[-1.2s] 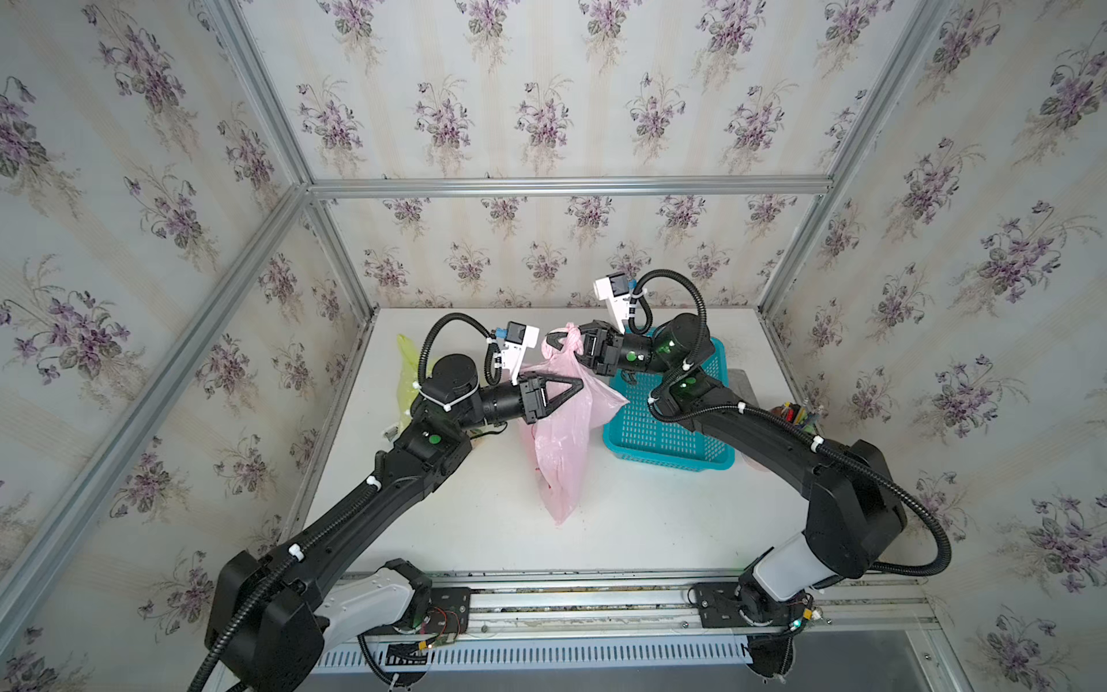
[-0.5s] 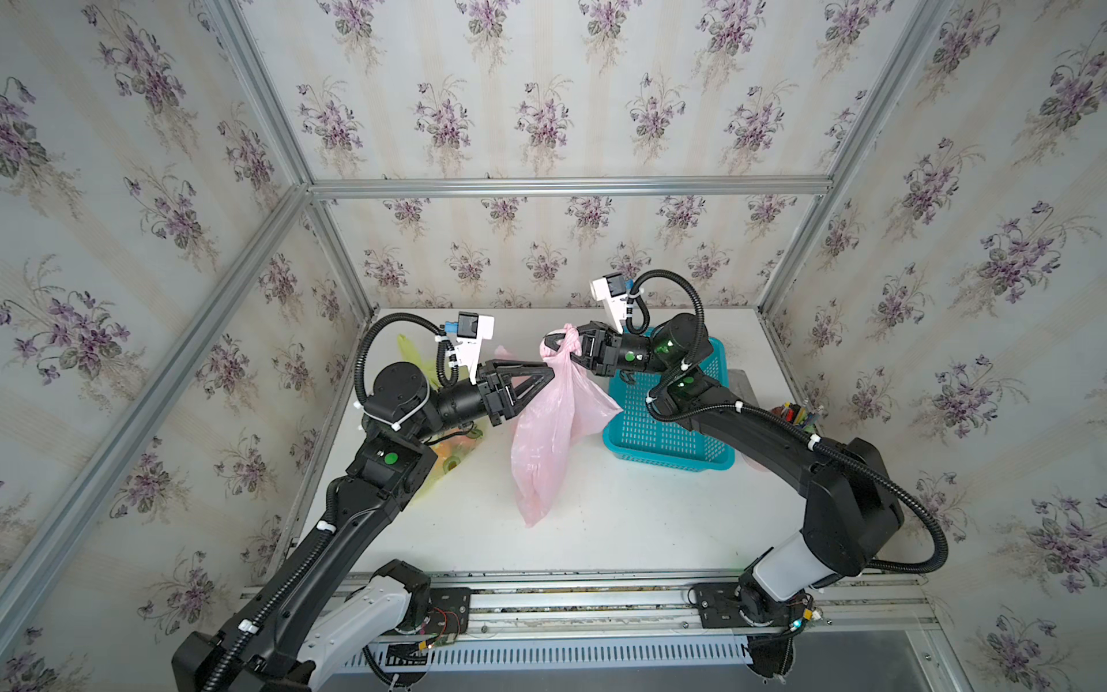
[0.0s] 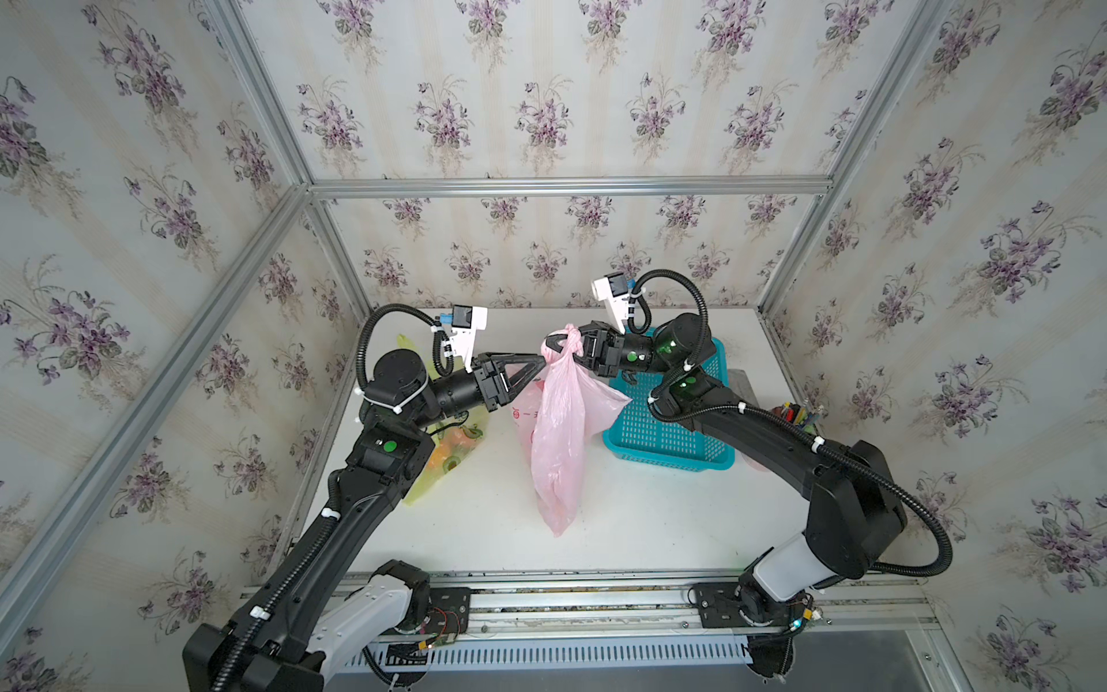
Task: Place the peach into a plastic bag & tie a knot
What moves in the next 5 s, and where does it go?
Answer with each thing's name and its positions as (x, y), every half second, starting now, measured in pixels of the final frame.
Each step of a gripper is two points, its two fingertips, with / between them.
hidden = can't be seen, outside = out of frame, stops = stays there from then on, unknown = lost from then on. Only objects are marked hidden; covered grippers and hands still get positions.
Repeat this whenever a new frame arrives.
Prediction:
pink plastic bag: (564, 426) (562, 425) (562, 426) (559, 436) (553, 450) stops
robot's left gripper: (537, 357)/(543, 360) (544, 350)/(549, 353) (550, 350)/(552, 351) (553, 354)/(553, 354) (556, 396)/(557, 396) (557, 392)/(558, 391) stops
robot's right gripper: (548, 340)/(547, 340) (547, 341)/(547, 341) (546, 341)/(546, 341) (546, 343)/(546, 343) (548, 386)/(549, 386) (550, 384)/(560, 378) (567, 393)/(583, 383) (581, 383)/(588, 379) (559, 386)/(566, 384) (553, 381)/(559, 380) (552, 382)/(556, 381)

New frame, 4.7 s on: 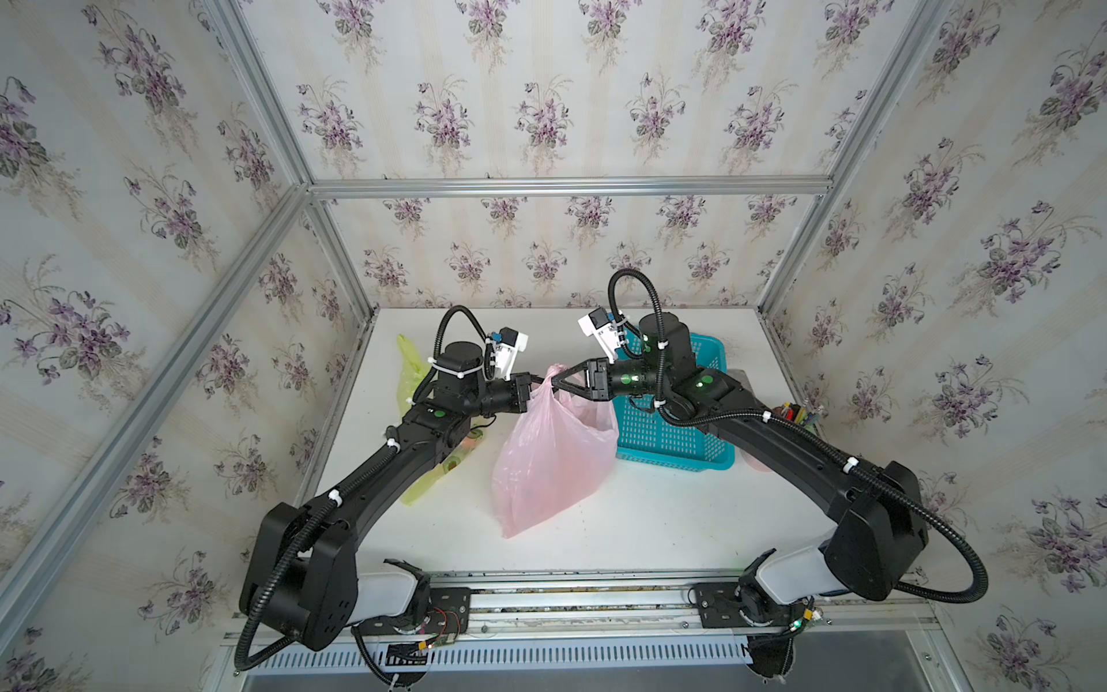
pink plastic bag: (552, 453) (552, 453) (552, 454) (545, 451) (542, 443) (532, 433) stops
yellow-green plastic bag: (441, 429) (441, 429) (441, 429) (441, 429) (441, 429) (441, 429) (441, 429) (445, 425) (450, 415) stops
robot's left gripper: (557, 387)/(558, 387) (557, 386)/(558, 386) (555, 376)/(555, 376) (531, 348)/(531, 348) (517, 344)/(518, 344) (509, 331)/(533, 329) (428, 319)/(479, 318) (409, 392)/(454, 390) (425, 382)/(468, 381) (419, 404)/(462, 403) (423, 399)/(465, 398)
robot's right gripper: (553, 381)/(557, 380) (552, 383)/(555, 382) (555, 389)/(556, 389) (562, 428)/(563, 427) (578, 460)/(578, 459) (583, 432)/(597, 426) (656, 325)/(701, 327) (699, 371)/(740, 378) (698, 373)/(740, 377) (700, 393)/(742, 398) (699, 392)/(741, 395)

